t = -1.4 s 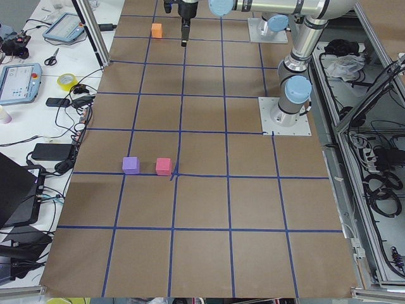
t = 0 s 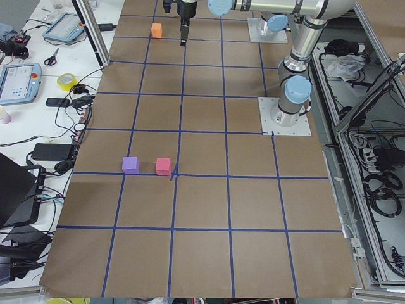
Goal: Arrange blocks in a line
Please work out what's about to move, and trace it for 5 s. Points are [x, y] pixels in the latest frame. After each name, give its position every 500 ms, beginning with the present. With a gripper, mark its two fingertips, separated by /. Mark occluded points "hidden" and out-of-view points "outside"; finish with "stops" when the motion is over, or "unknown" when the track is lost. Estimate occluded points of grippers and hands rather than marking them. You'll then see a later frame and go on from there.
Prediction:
orange block: [157, 30] [157, 30] [157, 30] [157, 30] [157, 30] [157, 30] [156, 30] [156, 36] [158, 52] [160, 68] [161, 73]
robot's right gripper: outside [162, 15]/[164, 6] [157, 28]/[159, 19] [154, 32]/[155, 24] [152, 31]/[154, 24] [154, 37]/[156, 29] [152, 33]/[154, 28] [151, 41]/[154, 37] [153, 56]/[157, 54] [156, 72]/[160, 71] [155, 74]/[159, 73]

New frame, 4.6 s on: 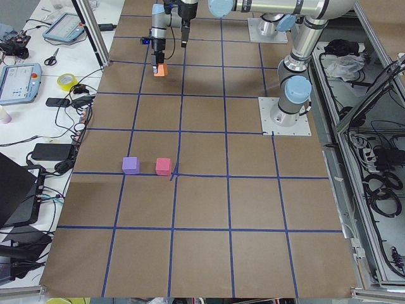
orange block: [161, 70] [161, 74] [161, 78] [161, 81] stops
robot's left gripper: [184, 48]/[184, 36] [184, 47]/[184, 35] [183, 48]/[184, 37] [173, 61]/[174, 48] [167, 79]/[168, 67] [165, 85]/[166, 74] [163, 84]/[169, 74] [158, 83]/[167, 74] [158, 86]/[167, 77] stops
robot's right gripper: [156, 73]/[160, 72] [154, 74]/[159, 72] [149, 61]/[155, 60] [151, 31]/[156, 29] [174, 6]/outside outside outside outside outside stops

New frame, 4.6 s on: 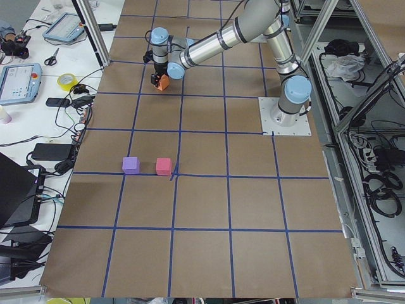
orange block: [161, 81] [160, 81] [159, 82] [157, 86] [150, 105] [145, 123] [144, 138] [143, 154] [144, 158] [145, 160] [146, 162]
robot's left gripper: [157, 87]/[167, 79] [156, 86]/[165, 78] [157, 86]/[164, 81] [153, 88]/[159, 83] [145, 102]/[149, 96] [143, 135]/[147, 127] [139, 155]/[143, 145] [140, 161]/[142, 151] [142, 166]/[143, 155] [144, 167]/[145, 156] [145, 168]/[146, 157]

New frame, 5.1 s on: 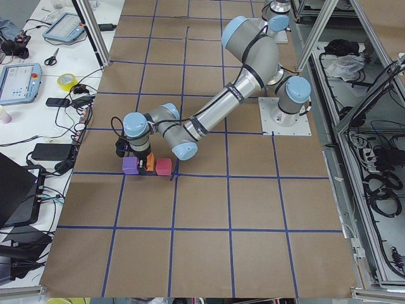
robot's left gripper: [145, 168]/[146, 158] [146, 169]/[147, 159] [146, 170]/[147, 160] [145, 172]/[147, 161] [144, 172]/[146, 161] [145, 172]/[147, 162] [145, 172]/[147, 162] [145, 172]/[147, 162] [144, 174]/[147, 160] [140, 165]/[144, 147] [154, 133]/[157, 115]

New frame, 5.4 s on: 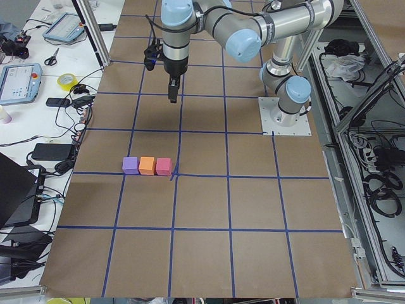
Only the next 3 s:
robot's left gripper: [173, 102]/[176, 85] [179, 63]/[182, 48] [186, 40]/[188, 28] stops

